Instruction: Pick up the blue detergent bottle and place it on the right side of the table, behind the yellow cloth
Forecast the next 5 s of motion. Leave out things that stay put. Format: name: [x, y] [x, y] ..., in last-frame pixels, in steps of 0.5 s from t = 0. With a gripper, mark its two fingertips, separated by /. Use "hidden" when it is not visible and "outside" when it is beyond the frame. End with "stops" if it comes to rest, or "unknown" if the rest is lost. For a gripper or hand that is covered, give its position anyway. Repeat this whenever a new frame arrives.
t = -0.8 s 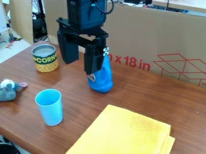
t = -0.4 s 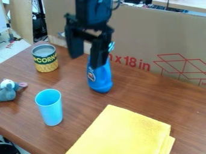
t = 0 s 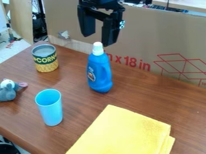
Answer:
blue detergent bottle: [99, 70] [99, 70] [99, 70] [99, 70] [99, 70] [104, 68] [138, 59] [162, 71] [164, 84] [162, 82] [160, 84]
black robot gripper: [88, 35]/[109, 45] [85, 34]/[104, 43] [83, 35]/[101, 44] [85, 41]/[101, 49] [87, 47]/[102, 53] [93, 46]/[104, 50] [127, 36]/[139, 39] [152, 47]/[165, 51] [153, 62]/[166, 67] [152, 61]/[165, 65] [151, 63]/[164, 67]

